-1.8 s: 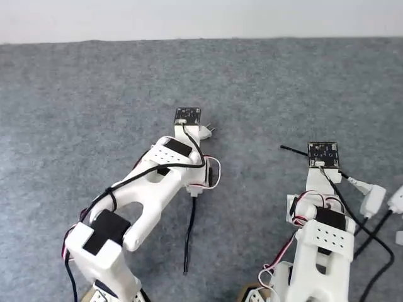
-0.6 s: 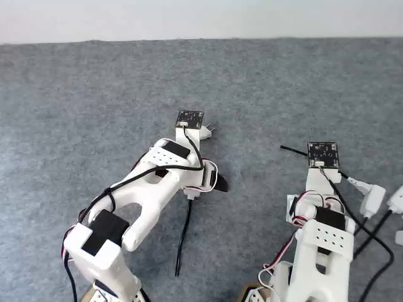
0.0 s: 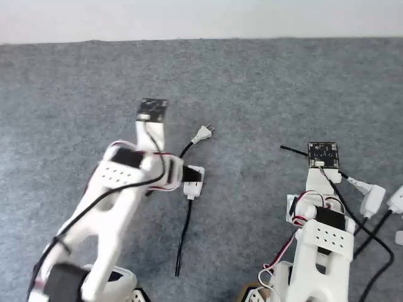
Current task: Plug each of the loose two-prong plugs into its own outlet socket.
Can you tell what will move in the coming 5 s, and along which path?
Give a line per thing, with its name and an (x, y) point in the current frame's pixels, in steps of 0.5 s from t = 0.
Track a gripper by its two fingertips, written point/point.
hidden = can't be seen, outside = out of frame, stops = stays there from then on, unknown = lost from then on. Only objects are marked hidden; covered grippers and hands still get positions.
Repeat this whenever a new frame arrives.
left gripper: (162, 174)/(201, 177) (101, 188)/(139, 178) (70, 193)/(106, 176) stops
right gripper: (307, 203)/(313, 203) (303, 189)/(310, 190) (289, 165)/(296, 167) (257, 148)/(264, 147) (241, 138)/(247, 132) (236, 140)/(236, 127) (217, 143)/(211, 128) (210, 143)/(202, 128) (205, 142)/(197, 128) (204, 140)/(198, 128) (204, 138)/(198, 128)

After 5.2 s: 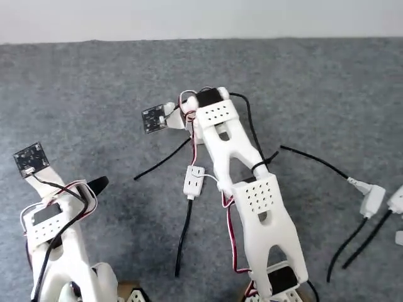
white two-prong plug with black cord: (181, 147) (194, 143) (252, 111) (247, 142) (231, 161) (232, 168) stops
right gripper: (204, 137)/(199, 128) (219, 140)/(217, 131) (264, 134)/(273, 127) (261, 167)/(269, 160) (247, 186)/(256, 178) (247, 191)/(259, 181) (247, 180)/(261, 170) (249, 191)/(261, 180) (249, 191)/(259, 181) stops

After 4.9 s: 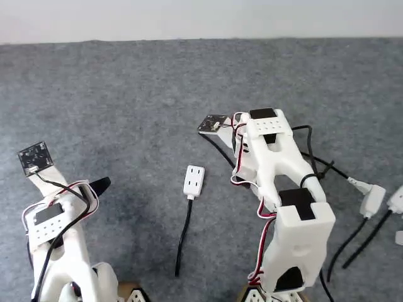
white two-prong plug with black cord: (234, 167) (236, 171) (234, 170) (218, 156) (201, 141) (179, 156) (166, 165) (160, 165) (158, 167) (172, 173) (189, 162)
left gripper: (74, 194)/(110, 179) (74, 194)/(110, 179) (74, 194)/(110, 179) (78, 195)/(115, 183) (81, 196)/(119, 186) (92, 195)/(122, 192) (110, 191)/(135, 195) (132, 187)/(154, 196) (152, 182)/(169, 196) (145, 177)/(163, 188) (94, 164)/(118, 160)
right gripper: (250, 191)/(259, 182) (253, 194)/(261, 186) (253, 193)/(262, 184) (228, 181)/(238, 174) (202, 168)/(213, 164) (187, 182)/(198, 176) (181, 191)/(190, 183) (178, 191)/(186, 182) (176, 191)/(183, 181) (178, 190)/(187, 181) (185, 181)/(197, 176)

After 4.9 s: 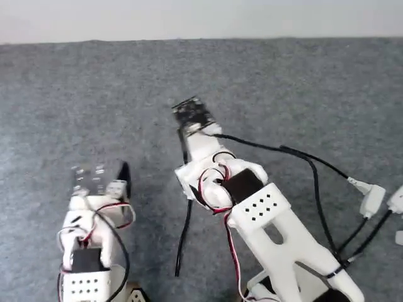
white two-prong plug with black cord: (187, 164) (195, 154) (199, 154) (200, 153) (199, 148) (199, 147) (199, 154) (196, 160) (186, 161) (171, 166) (157, 172)
left gripper: (100, 165)/(125, 161) (68, 163)/(91, 154) (69, 164)/(91, 154) (69, 164)/(91, 155) (70, 165)/(92, 156) (70, 165)/(92, 156) (70, 165)/(92, 156) (71, 166)/(93, 158) (73, 168)/(95, 161) (75, 169)/(98, 162) (78, 169)/(100, 162)
right gripper: (184, 183)/(196, 177) (187, 175)/(201, 172) (189, 173)/(204, 171) (190, 171)/(204, 169) (190, 169)/(204, 168) (190, 170)/(204, 168) (190, 175)/(203, 173) (189, 181)/(203, 176) (188, 184)/(202, 176) (187, 187)/(200, 179) (186, 191)/(199, 181)

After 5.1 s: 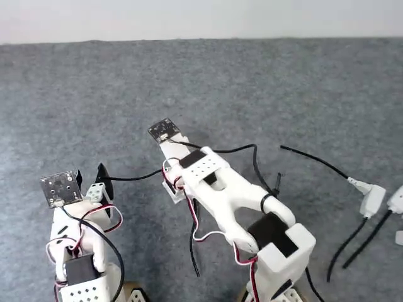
white two-prong plug with black cord: (154, 173) (165, 167) (299, 147) (362, 165) (370, 173) (364, 178) stops
white outlet socket with black cord: (195, 208) (220, 192) (360, 195) (392, 226) (396, 231) (393, 229) stops
left gripper: (78, 169)/(101, 162) (78, 169)/(101, 162) (79, 171)/(102, 164) (79, 171)/(102, 164) (80, 171)/(103, 165) (81, 172)/(105, 165) (86, 180)/(105, 174) (92, 193)/(106, 189) (99, 206)/(106, 203) stops
right gripper: (186, 191)/(198, 181) (208, 173)/(220, 164) (348, 156)/(362, 159) outside outside (354, 195)/(373, 198) (348, 199)/(364, 202) (338, 206)/(350, 208) (328, 213)/(335, 214) stops

